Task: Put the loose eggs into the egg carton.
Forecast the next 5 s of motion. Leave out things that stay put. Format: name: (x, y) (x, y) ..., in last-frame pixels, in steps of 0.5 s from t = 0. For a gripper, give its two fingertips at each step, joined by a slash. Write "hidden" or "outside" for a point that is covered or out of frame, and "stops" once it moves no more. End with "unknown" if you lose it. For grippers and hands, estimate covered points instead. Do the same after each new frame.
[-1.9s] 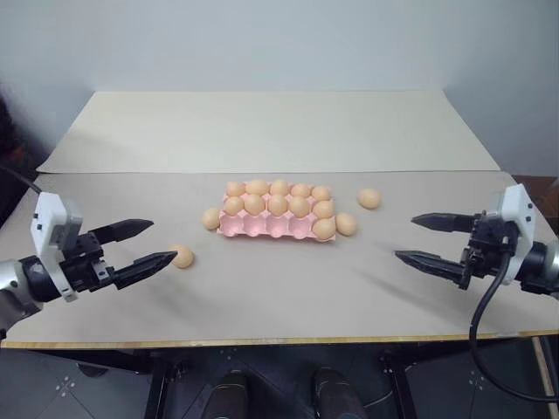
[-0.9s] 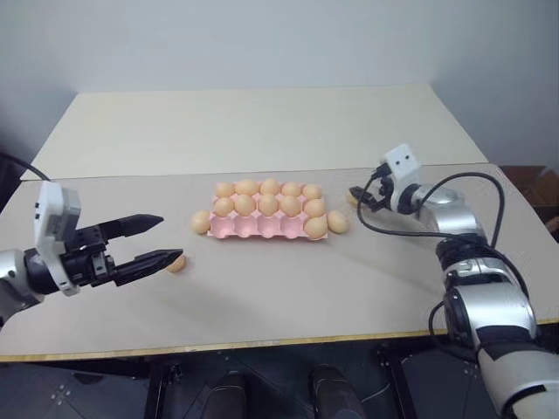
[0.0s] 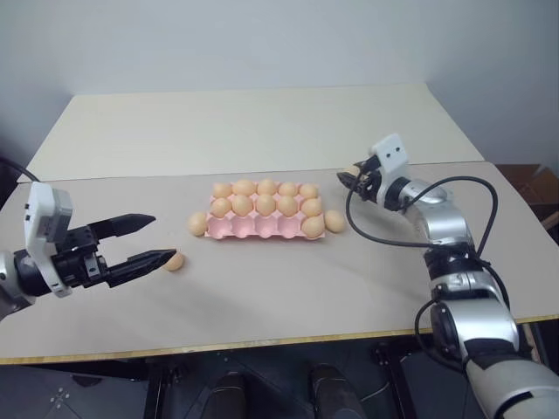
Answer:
brown egg: (353, 175) (279, 214) (288, 225) (290, 225) (292, 225) (292, 225) (285, 224) (286, 225) (288, 225) stops
brown egg: (335, 222) hidden hidden hidden (338, 221) (339, 220) (325, 193) (273, 203) (266, 221) stops
left gripper: (156, 218)/(176, 251) (160, 219)/(179, 252) (160, 219)/(179, 252) (148, 216)/(167, 248) (141, 211)/(159, 243) (145, 209)/(163, 241) (141, 210)/(160, 241) (139, 209)/(158, 241) (133, 215)/(154, 245) (127, 222)/(151, 249) (151, 231)/(184, 251)
right gripper: (353, 164)/(337, 174) (278, 201)/(262, 215) (297, 186)/(271, 209) (351, 194)/(328, 221) (384, 202)/(363, 231) (348, 208)/(332, 229) (329, 183)/(314, 203) (277, 189)/(260, 210) (285, 191)/(262, 216) (362, 176)/(339, 209) (379, 186)/(356, 217)

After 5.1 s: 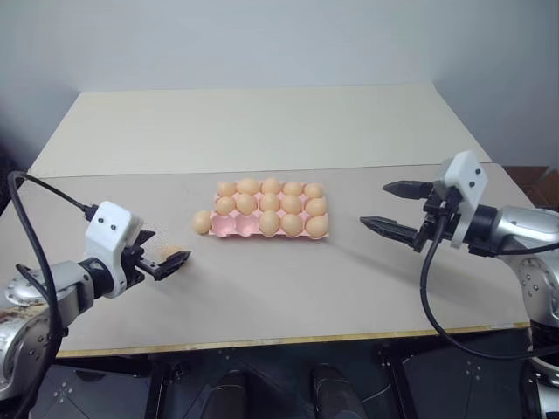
brown egg: (173, 257) (188, 232) (204, 208) (234, 211) (245, 222) (251, 224) stops
left gripper: (155, 232)/(190, 251) (181, 213)/(209, 228) (206, 194)/(227, 205) (211, 183)/(234, 199) (176, 169)/(206, 193) (140, 208)/(167, 231) (184, 202)/(211, 216) (199, 204)/(224, 218) (197, 203)/(222, 217) (194, 204)/(218, 217) (189, 207)/(214, 219)
right gripper: (383, 188)/(360, 219) (387, 183)/(362, 213) (391, 178)/(364, 206) (394, 180)/(366, 207) (399, 178)/(370, 206) (402, 179)/(373, 206) (403, 175)/(374, 203) (403, 175)/(372, 205) stops

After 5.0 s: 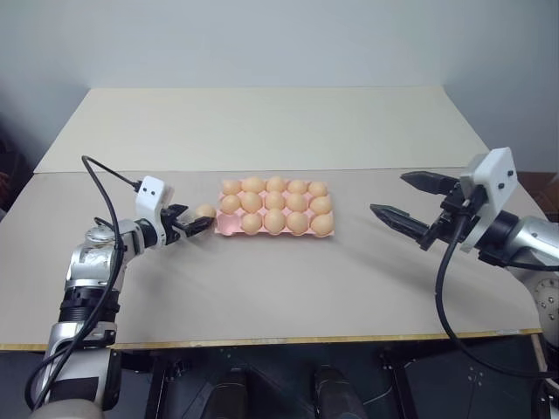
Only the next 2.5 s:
brown egg: (204, 215) (202, 213) (205, 212) (224, 211) (226, 223) (224, 223)
left gripper: (189, 207)/(214, 219) (195, 206)/(214, 214) (201, 205)/(218, 214) (220, 202)/(238, 214) (191, 201)/(214, 222) (142, 201)/(167, 226)

